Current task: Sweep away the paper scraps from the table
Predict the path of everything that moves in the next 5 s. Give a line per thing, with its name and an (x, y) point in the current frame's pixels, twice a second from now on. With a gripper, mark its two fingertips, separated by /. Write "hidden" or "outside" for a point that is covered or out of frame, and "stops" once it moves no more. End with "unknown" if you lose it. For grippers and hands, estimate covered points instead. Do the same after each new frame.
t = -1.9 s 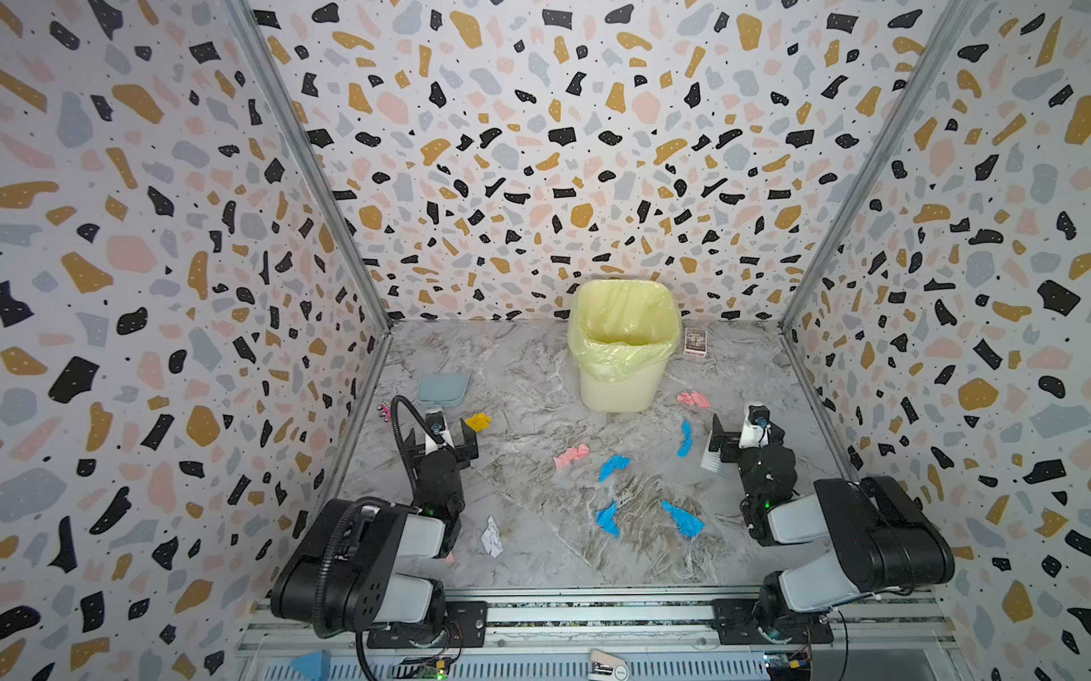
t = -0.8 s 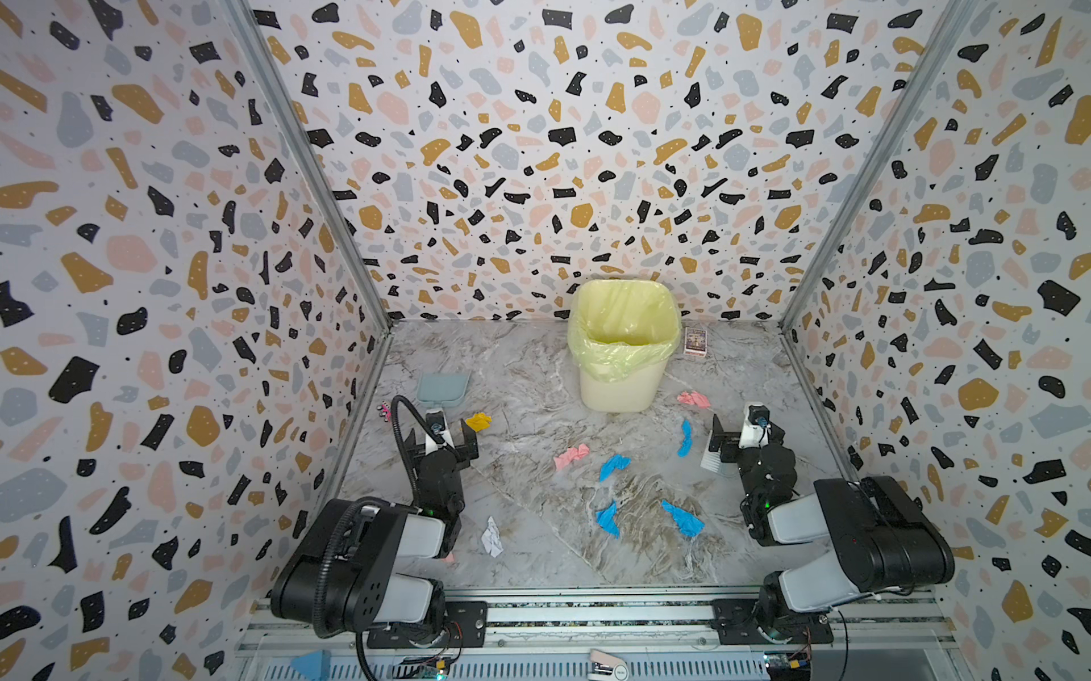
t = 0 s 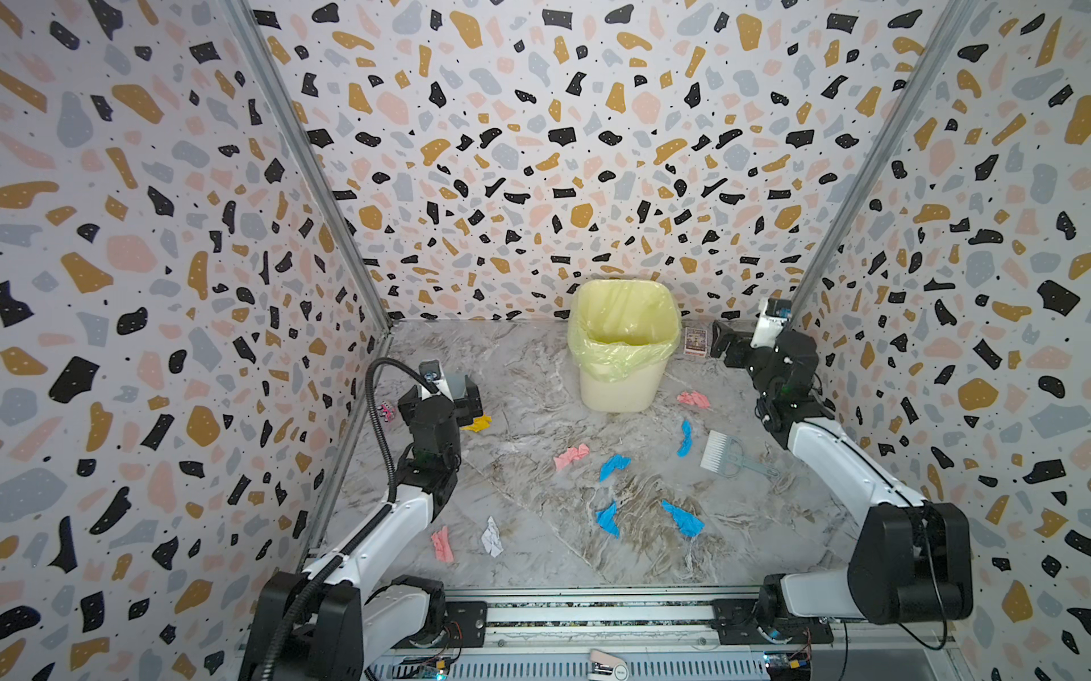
bin with yellow liner: (624, 346) (624, 346) (624, 346) (614, 346) (586, 358) (566, 369) stops
left gripper: (413, 385)/(471, 376) (428, 369)/(479, 361) (430, 369)/(481, 363) (430, 369)/(481, 363) (428, 373)/(479, 366) (421, 380)/(474, 371) (415, 387)/(471, 377) (419, 399)/(474, 390) (446, 427)/(496, 421) (456, 438)/(504, 434) (458, 440)/(505, 437)
right gripper: (716, 322)/(765, 329) (661, 286)/(675, 308) (646, 305)/(663, 322) (632, 315)/(649, 329) (605, 330)/(622, 342) (585, 342)/(603, 352) (584, 334)/(605, 345) (625, 317)/(646, 334) (688, 380)/(703, 392) (753, 437)/(768, 452) (758, 453)/(773, 468)

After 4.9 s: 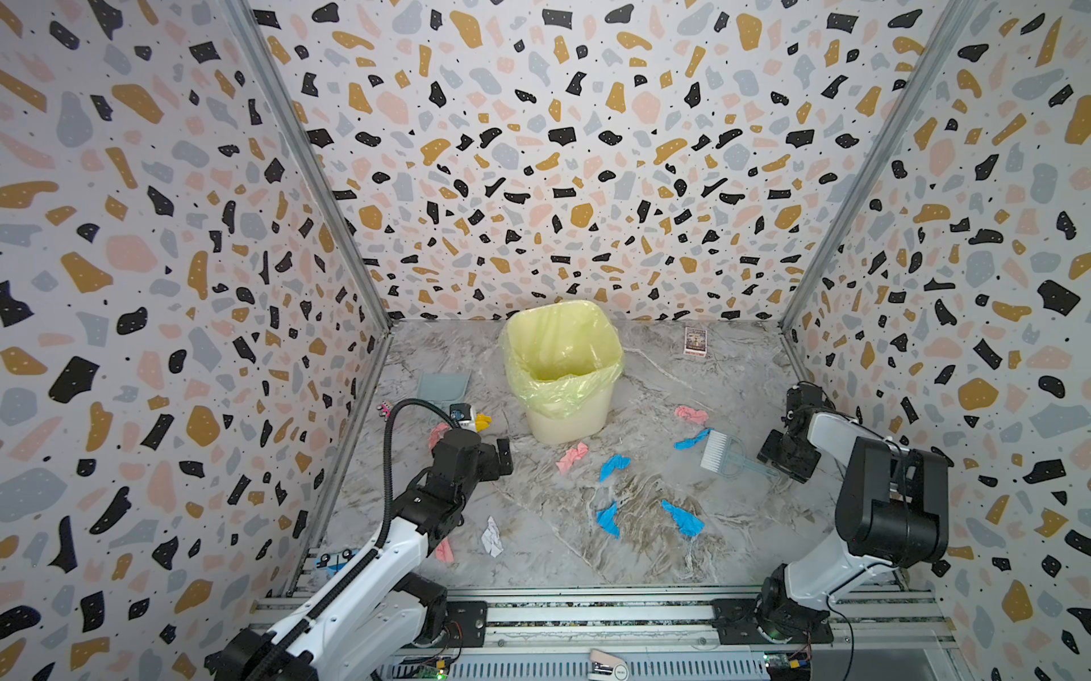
pale blue hand brush: (735, 455) (731, 456) (725, 460) (723, 460) (723, 459) (723, 458) (731, 457) (734, 454) (732, 425) (723, 377) (683, 345)
pink paper scrap: (571, 456) (571, 456) (571, 456) (571, 456) (571, 456) (571, 456) (571, 456) (571, 456) (579, 457) (593, 458) (597, 458)
left gripper: (457, 439)/(505, 436) (460, 441)/(506, 439) (460, 441)/(506, 439) (459, 441)/(505, 439) (458, 442)/(504, 440) (457, 443)/(503, 441) (457, 443)/(503, 441) (459, 445)/(505, 443) (492, 435)/(535, 434) (550, 412)/(587, 414) (621, 362)/(642, 365)
right gripper: (759, 451)/(774, 466) (755, 458)/(769, 473) (736, 477)/(752, 487) (726, 473)/(743, 482) (725, 474)/(741, 480) (725, 475)/(738, 478) (727, 474)/(739, 477) (728, 471)/(740, 475) (727, 446)/(738, 449) (720, 405)/(730, 407) (680, 381)/(690, 385)

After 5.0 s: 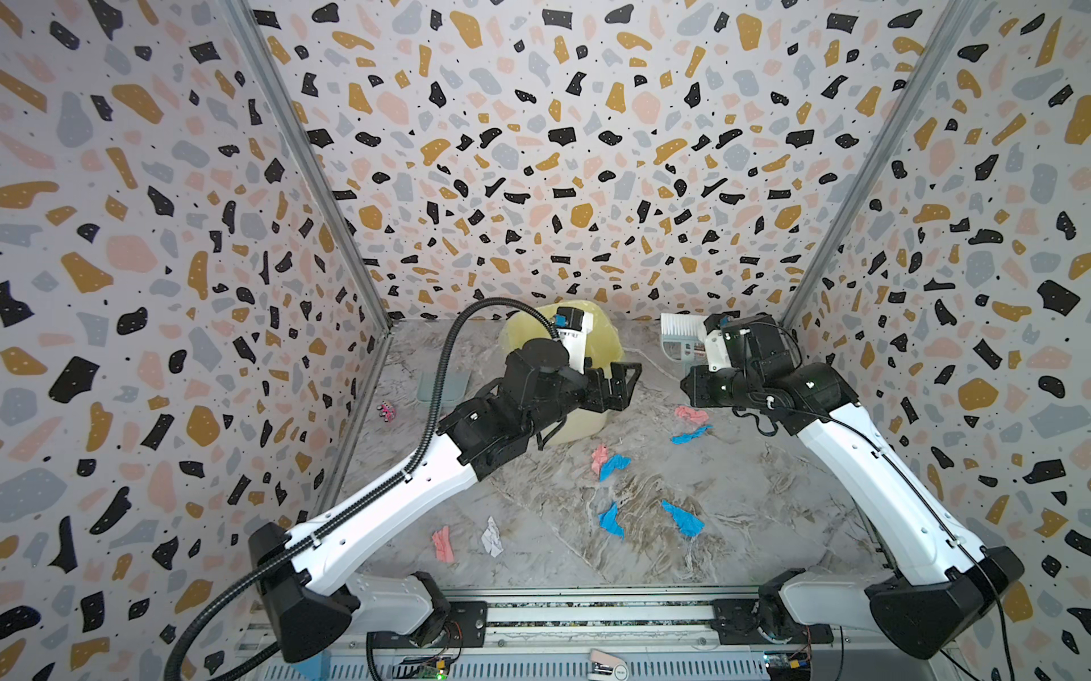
pale blue hand brush: (685, 346) (654, 341) (633, 341) (618, 333) (617, 311) (624, 301) (623, 299) (620, 299) (625, 297) (651, 291) (681, 293)
left gripper: (620, 363)/(641, 366) (630, 347)/(649, 354) (627, 338)/(645, 345) (613, 325)/(628, 330) (614, 305)/(625, 308) (624, 297)/(634, 301) (623, 295)/(634, 299) (619, 296)/(629, 300) (615, 299)/(627, 302) (566, 299)/(584, 298) (482, 328)/(505, 331)
right gripper: (682, 381)/(692, 385) (654, 383)/(664, 386) (635, 385)/(647, 390) (644, 374)/(662, 392) (658, 353)/(667, 371) (661, 342)/(656, 351) (663, 339)/(658, 346) (663, 339)/(658, 346) (669, 336)/(663, 344) (693, 327)/(687, 336) (721, 326)/(715, 333)

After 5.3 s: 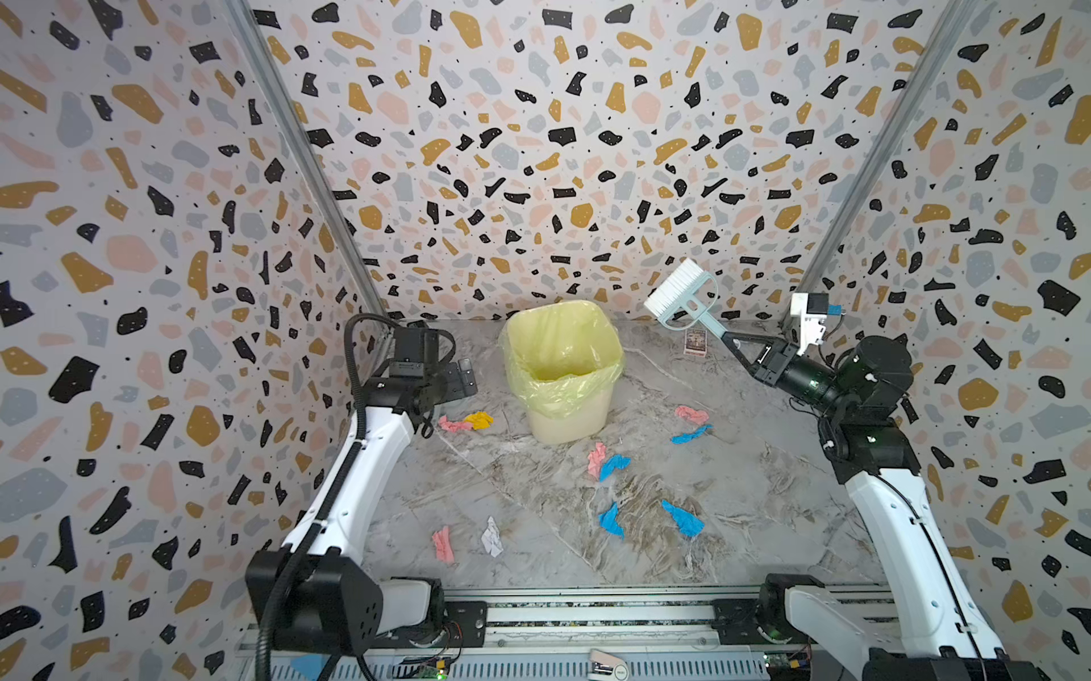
left gripper: (448, 364)/(472, 375) (444, 390)/(461, 400) (439, 395)/(456, 402) (436, 399)/(453, 403) stops

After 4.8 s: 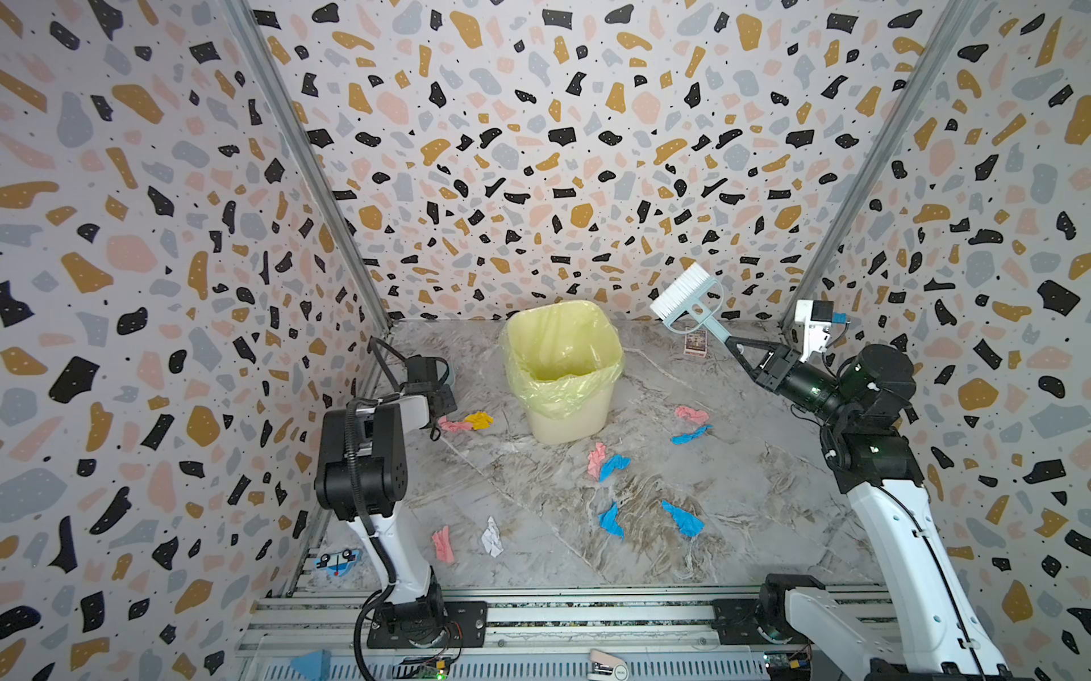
pale blue hand brush: (692, 305) (691, 309) (701, 322) (729, 349) (747, 385) (734, 424) (723, 459) (721, 479) (723, 486) (719, 493) (712, 500)
pale blue dustpan: (438, 385) (431, 375) (447, 348) (499, 296) (593, 289) (633, 415) (653, 501) (647, 521) (645, 528) stops
left gripper: (440, 398)/(450, 400) (434, 388)/(445, 389) (448, 364)/(458, 366) (490, 322)/(500, 325) (569, 317)/(580, 322) (606, 421)/(613, 429) (624, 494)/(629, 504) (620, 512)/(625, 522) (620, 520)/(624, 530) stops
right gripper: (730, 335)/(725, 344) (727, 339)/(722, 346) (733, 347)/(729, 354) (751, 364)/(747, 371) (760, 390)/(757, 397) (746, 421)/(744, 430) (732, 448)/(730, 458) (726, 463)/(725, 474) (726, 470)/(725, 480) (722, 478)/(721, 488) (717, 483)/(715, 493)

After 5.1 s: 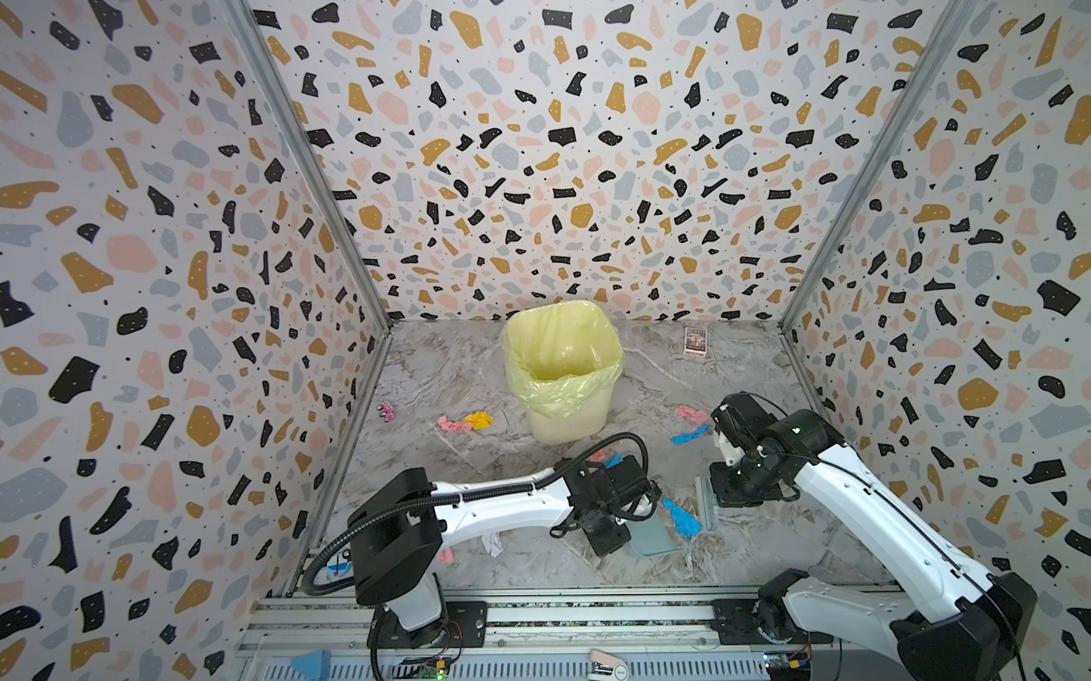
pale blue hand brush: (711, 501) (690, 506) (675, 507) (692, 478) (675, 480) (684, 468) (706, 446) (718, 433) (727, 422) stops
pale blue dustpan: (644, 531) (646, 535) (646, 535) (646, 535) (648, 535) (649, 530) (653, 506) (666, 460) (664, 410) (605, 351) (553, 328)
blue paper scrap: (682, 518) (666, 518) (646, 518) (648, 518) (643, 520) (641, 521) (647, 501) (658, 458) (655, 411) (609, 359) hidden
yellow paper scrap: (477, 421) (477, 421) (477, 421) (477, 421) (482, 435) (498, 449) (506, 456) hidden hidden (506, 456) (506, 456)
left gripper: (619, 526)/(622, 536) (620, 528)/(624, 538) (620, 528)/(624, 538) (620, 528)/(624, 538) (622, 528)/(626, 538) (622, 524)/(626, 535) (626, 505)/(630, 515) (634, 469)/(640, 479) (630, 428)/(637, 436) (580, 370)/(587, 378) (538, 347)/(547, 352)
right gripper: (716, 484)/(714, 494) (699, 492)/(697, 502) (689, 494)/(687, 504) (701, 468)/(699, 478) (683, 473)/(682, 484) (695, 463)/(694, 473) (721, 445)/(719, 454) (734, 437)/(732, 445) (744, 430)/(741, 437) stops

